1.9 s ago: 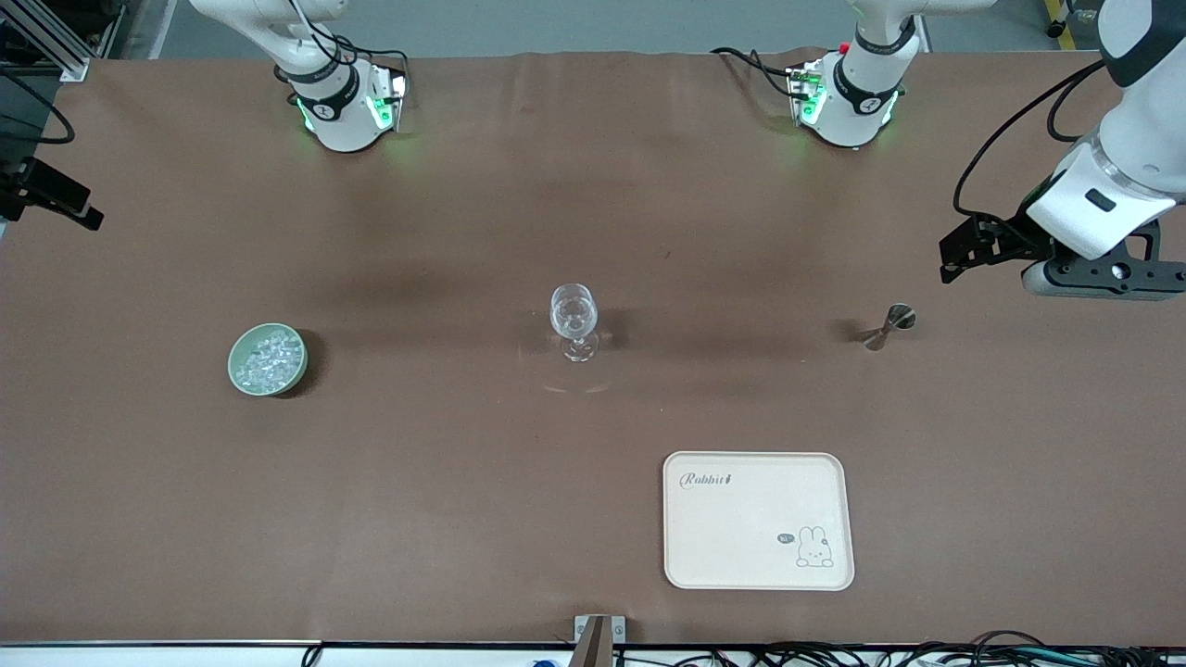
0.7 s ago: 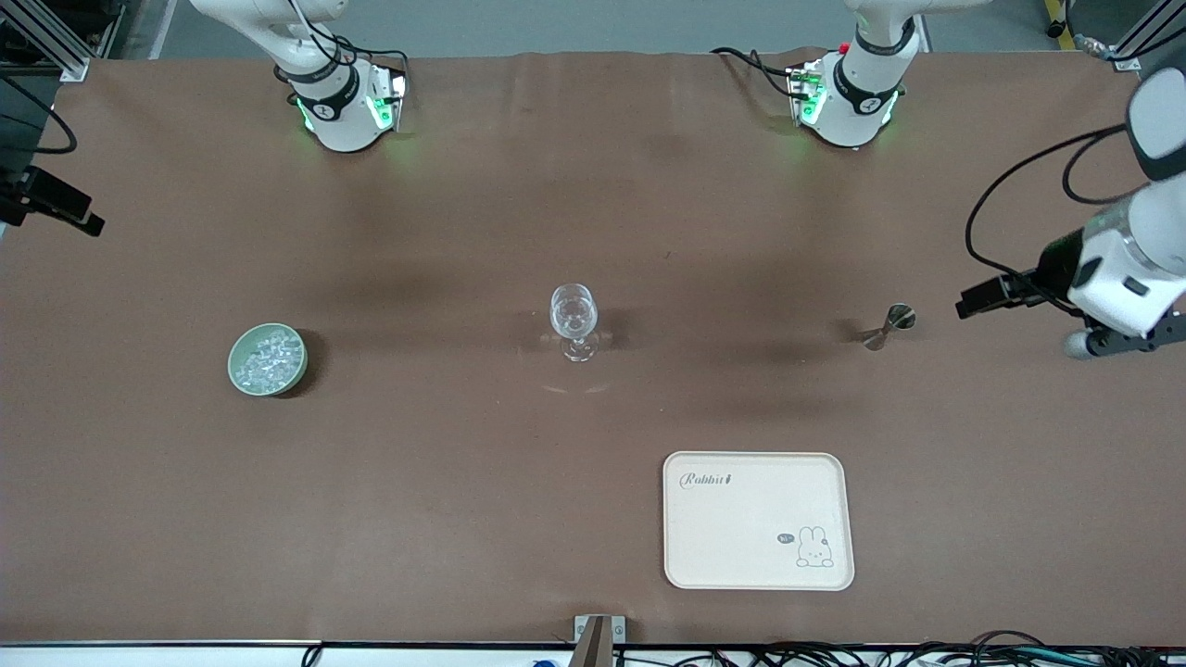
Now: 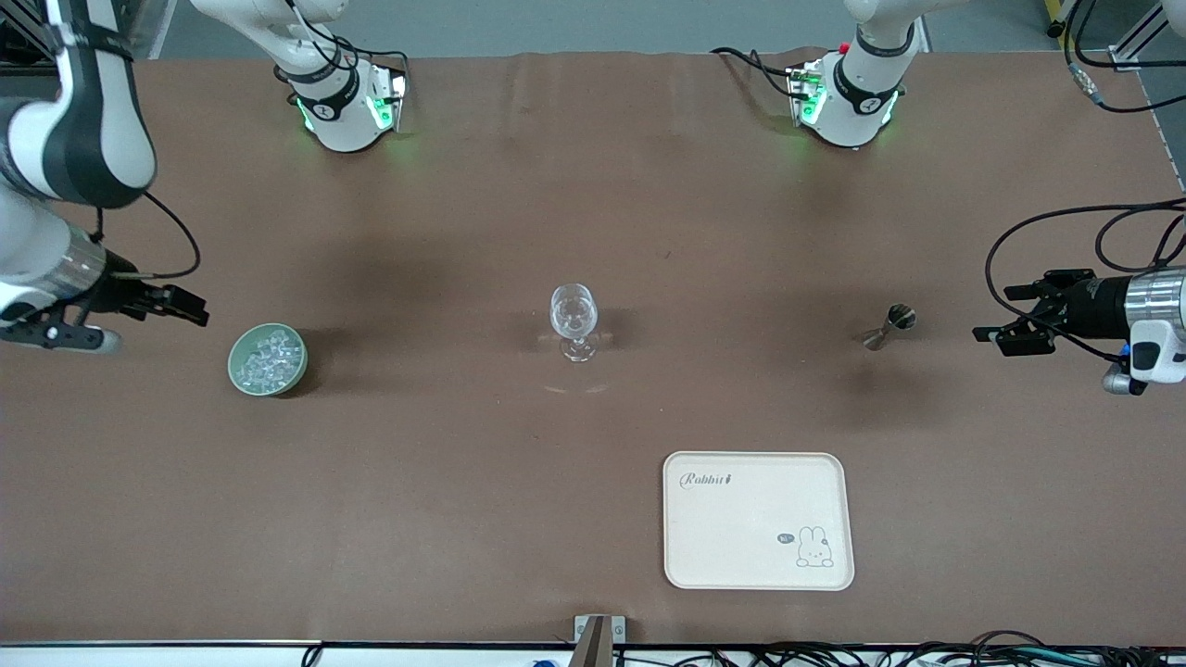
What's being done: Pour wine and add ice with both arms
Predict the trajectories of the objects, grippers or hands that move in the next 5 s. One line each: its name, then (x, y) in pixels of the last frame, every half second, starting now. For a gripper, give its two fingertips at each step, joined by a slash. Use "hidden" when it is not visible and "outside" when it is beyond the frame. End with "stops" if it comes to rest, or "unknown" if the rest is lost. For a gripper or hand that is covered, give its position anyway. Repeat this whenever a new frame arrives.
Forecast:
robot's left gripper: (975, 334)/(1003, 296) (959, 348)/(974, 301) (949, 351)/(952, 303) (926, 345)/(921, 300) (915, 347)/(906, 303) (910, 346)/(901, 301) (884, 343)/(877, 301) (883, 345)/(875, 304) (889, 344)/(879, 309) (886, 343)/(878, 313) (879, 330)/(877, 320)
robot's right gripper: (148, 316)/(205, 321) (202, 348)/(253, 350) (224, 349)/(273, 350) (234, 351)/(277, 349) (240, 351)/(279, 349) (244, 350)/(281, 347) (244, 351)/(281, 348) (250, 358)/(287, 355) (255, 362)/(286, 359) (265, 362)/(278, 361) (268, 356)/(274, 356)

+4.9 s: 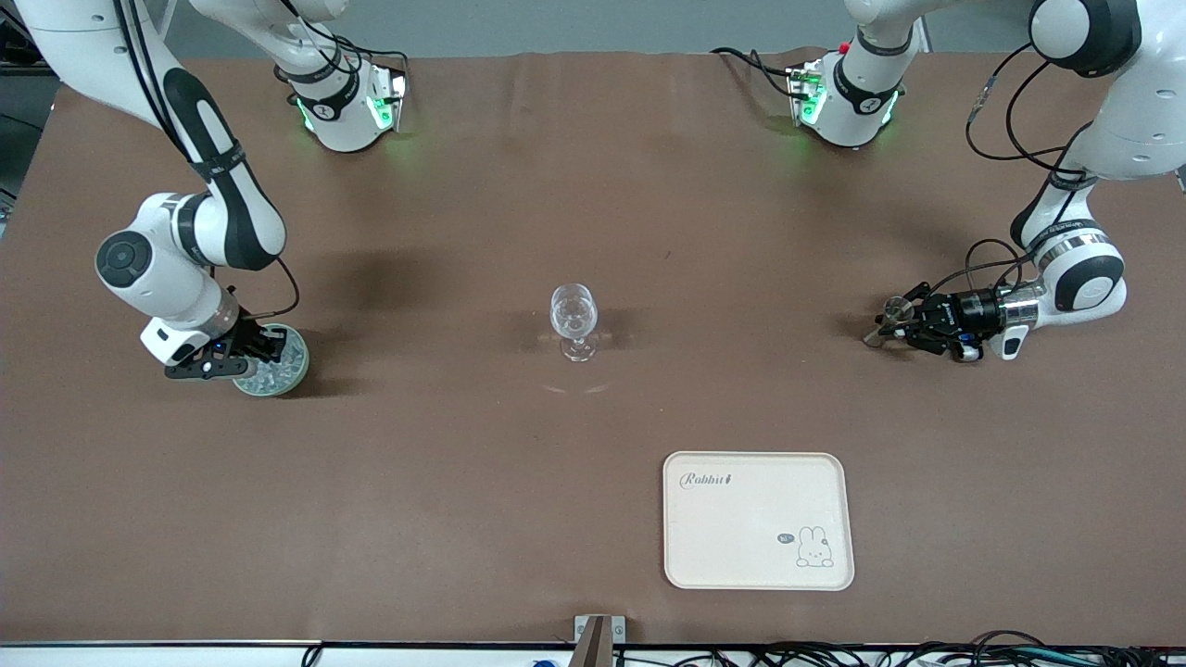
metal jigger: (888, 322) (894, 319) (902, 320) (879, 306) (857, 300) (827, 299) (787, 301) (715, 308) (667, 310) (643, 311) (630, 316)
robot's left gripper: (879, 331)/(877, 321) (885, 328)/(882, 318) (894, 330)/(892, 319) (868, 317)/(866, 306) (846, 310)/(845, 299) (820, 307)/(820, 296) (773, 312)/(774, 301) (702, 320)/(703, 309) (655, 323)/(656, 312) (632, 325)/(633, 315) (626, 333)/(627, 322)
robot's right gripper: (267, 358)/(275, 357) (263, 357)/(269, 357) (238, 373)/(273, 371) (249, 379)/(281, 376) (260, 378)/(274, 377) (258, 373)/(271, 372) (235, 354)/(261, 353) (237, 346)/(267, 345) (237, 359)/(267, 359) (250, 359)/(273, 358) (260, 357)/(274, 357)

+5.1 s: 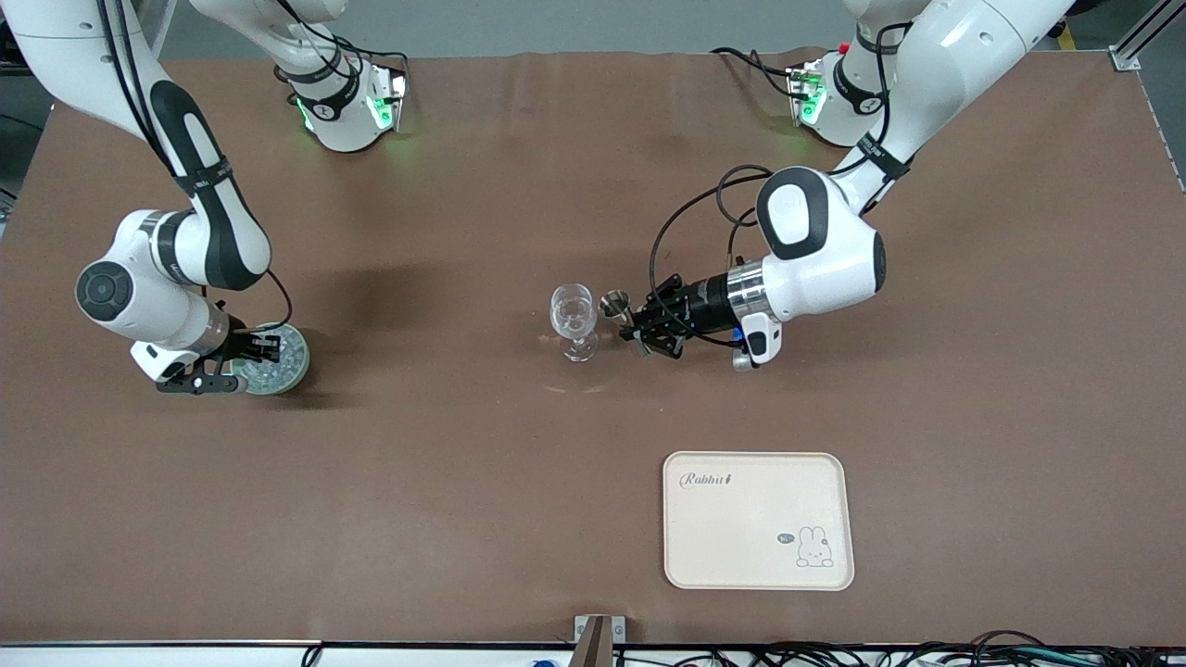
metal jigger: (626, 319) (611, 317) (603, 322) (601, 319) (602, 320) (601, 317) (603, 313) (635, 324) (689, 372) (718, 426) (751, 459)
ice cube: (280, 350) (265, 350) (256, 350) (278, 352) (302, 347) (365, 333) (441, 312) (512, 297) (561, 309) (570, 308) (571, 309)
robot's left gripper: (621, 335)/(623, 324) (607, 329)/(609, 319) (604, 336)/(607, 326) (597, 330)/(601, 321) (601, 332)/(605, 323) (600, 330)/(603, 320) (599, 325)/(603, 315) (634, 339)/(637, 328) (692, 389)/(693, 378) (711, 443)/(710, 431) (743, 473)/(741, 460)
robot's right gripper: (260, 356)/(274, 356) (248, 353)/(263, 354) (237, 349)/(252, 351) (261, 346)/(276, 349) (283, 339)/(298, 344) (352, 321)/(366, 329) (427, 300)/(440, 309) (499, 290)/(512, 299) (545, 306)/(558, 315) stops

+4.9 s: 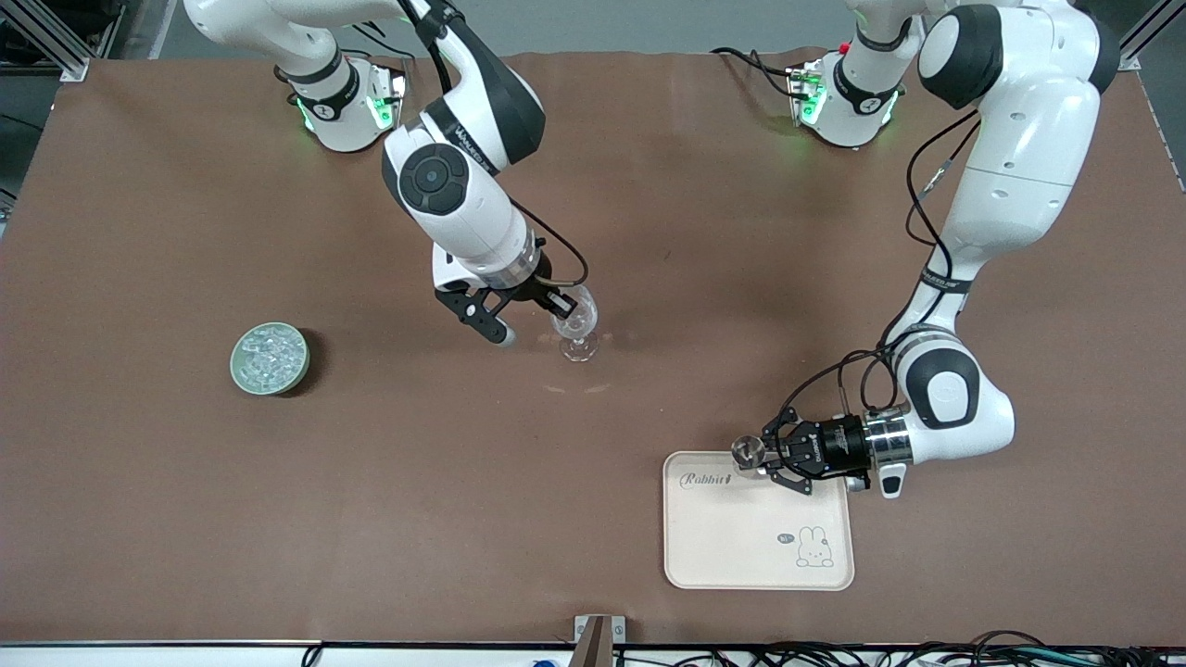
metal jigger: (749, 456) (769, 485) (766, 500) (755, 508) stops
robot's left gripper: (740, 469)/(738, 456) (762, 498)/(758, 486) (763, 516)/(758, 504) (746, 522)/(741, 510) (746, 522)/(741, 510) (765, 540)/(748, 499) (788, 532)/(772, 475) (857, 489)/(857, 437) (903, 451)/(932, 417) (930, 393)/(986, 379) (929, 302)/(994, 295)
robot's right gripper: (550, 303)/(563, 312) (551, 303)/(564, 312) (537, 293)/(575, 320) (440, 303)/(485, 340) (235, 320)/(288, 356) (64, 258)/(132, 283) outside/(52, 223) outside/(71, 226) outside/(79, 221) (5, 229)/(84, 239) (9, 228)/(87, 237)

